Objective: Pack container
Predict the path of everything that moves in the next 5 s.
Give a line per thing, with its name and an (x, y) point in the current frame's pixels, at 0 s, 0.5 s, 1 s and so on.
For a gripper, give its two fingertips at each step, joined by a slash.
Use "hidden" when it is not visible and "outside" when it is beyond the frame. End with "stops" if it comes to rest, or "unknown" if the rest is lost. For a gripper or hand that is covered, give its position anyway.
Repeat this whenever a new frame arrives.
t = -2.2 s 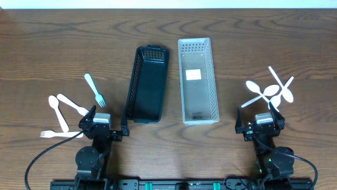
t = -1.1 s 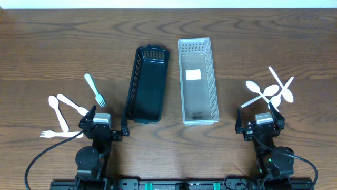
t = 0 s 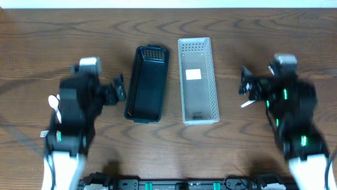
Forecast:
black plastic basket: (148, 84) (148, 84) (148, 84) (151, 85) (153, 85) (157, 86) (160, 87) stops
clear plastic basket: (198, 81) (198, 81) (197, 81) (194, 81) (190, 82) (192, 82) stops
robot's left gripper: (91, 79)/(121, 77) (103, 75)/(129, 75) (119, 85)/(120, 85) (124, 91)/(125, 91) (134, 98)/(134, 98) (136, 99)/(137, 99) (123, 97)/(124, 97) (93, 72)/(116, 71) (85, 75)/(116, 74) stops
robot's right gripper: (242, 68)/(273, 67) (235, 64)/(237, 64) (232, 76)/(232, 76) (215, 81)/(215, 81) (208, 84)/(208, 84) (219, 81)/(219, 81) (219, 73)/(219, 73) (278, 27)/(309, 38) (276, 68)/(306, 76) (259, 89)/(281, 83) (255, 93)/(272, 87)

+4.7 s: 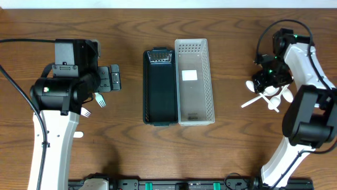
white plastic spoon: (261, 95) (261, 95) (261, 95) (261, 95) (261, 95) (256, 95) (253, 78) (218, 69) (190, 71) (189, 81) (189, 81)
robot's right gripper: (257, 92)/(275, 87) (252, 96)/(268, 87) (249, 98)/(264, 89) (248, 100)/(262, 91) (251, 99)/(261, 93) (255, 96)/(256, 95) (253, 83)/(253, 83) (209, 44)/(210, 44) (191, 69)/(191, 69) (190, 70)/(200, 71) (282, 42)/(299, 58)

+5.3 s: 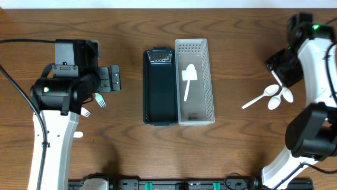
white plastic spoon: (262, 96) (262, 96) (262, 96) (253, 82) (233, 50) (218, 66) (202, 82) (193, 91) stops
robot's right gripper: (271, 72)/(282, 86) (258, 88)/(268, 101) (258, 95)/(263, 102) (260, 98)/(260, 99) (233, 49)/(234, 49) (194, 78)/(195, 78) (190, 75)/(203, 76) (288, 54)/(303, 65) (275, 89)/(287, 99) (276, 92)/(288, 101) (272, 93)/(285, 102)

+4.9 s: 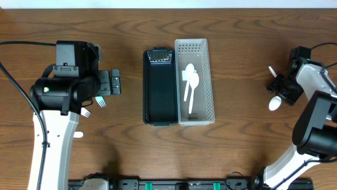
white plastic spoon: (280, 95) (279, 96) (262, 78) (235, 52) (210, 75) (199, 86) stops
white plastic spoon: (282, 86) (282, 86) hidden hidden (282, 86) (282, 86) (282, 86) (282, 86) (281, 87) (268, 67) (224, 31)
robot's right gripper: (273, 93)/(286, 101) (277, 97)/(278, 97) (275, 96)/(275, 96) (226, 52)/(226, 53) (195, 77)/(201, 77) (227, 43)/(252, 42) (282, 65)/(308, 62) (274, 84)/(289, 82) (278, 85)/(280, 85) (274, 76)/(274, 76) (220, 18)/(221, 18)

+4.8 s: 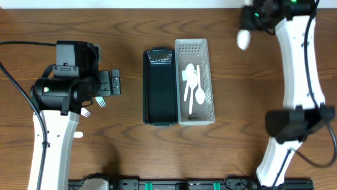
white plastic spoon: (245, 25) (192, 47) (185, 80) stops
light blue plastic fork: (95, 90) (95, 90) (95, 90) (95, 90) (95, 90) (95, 90) (95, 90) (96, 90) (97, 90) (98, 88) (101, 84)
robot's left gripper: (86, 81)/(117, 80) (86, 81)/(117, 80) (86, 81)/(117, 80) (75, 81)/(107, 76) (77, 87)/(102, 77) (91, 99)/(113, 89) (95, 104)/(115, 93) (97, 102)/(109, 95) (99, 100)/(107, 96) (101, 99)/(106, 97) (102, 101)/(107, 99)
robot's right gripper: (245, 22)/(245, 22) (190, 52)/(190, 52) (179, 65)/(198, 63) (243, 17)/(273, 24) (289, 26)/(318, 39) (290, 27)/(319, 38) (296, 29)/(325, 41) stops

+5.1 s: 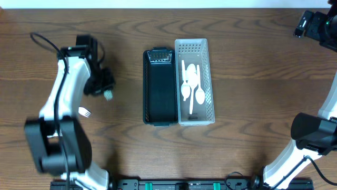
light blue plastic fork: (102, 83) hidden (158, 83) (165, 83) stops
robot's left gripper: (105, 90)/(110, 88) (150, 70)/(156, 71) (153, 88)/(162, 88) (133, 75)/(156, 79) (51, 94)/(77, 77) (39, 114)/(61, 98) (43, 115)/(64, 101) (46, 115)/(67, 102) (50, 117)/(67, 105) (57, 113)/(61, 111) (63, 115)/(64, 114)
robot's right gripper: (297, 31)/(326, 43) (297, 32)/(326, 44) (297, 32)/(326, 44) (297, 32)/(327, 44) (301, 33)/(332, 45) (302, 36)/(332, 47) (301, 38)/(332, 49) stops

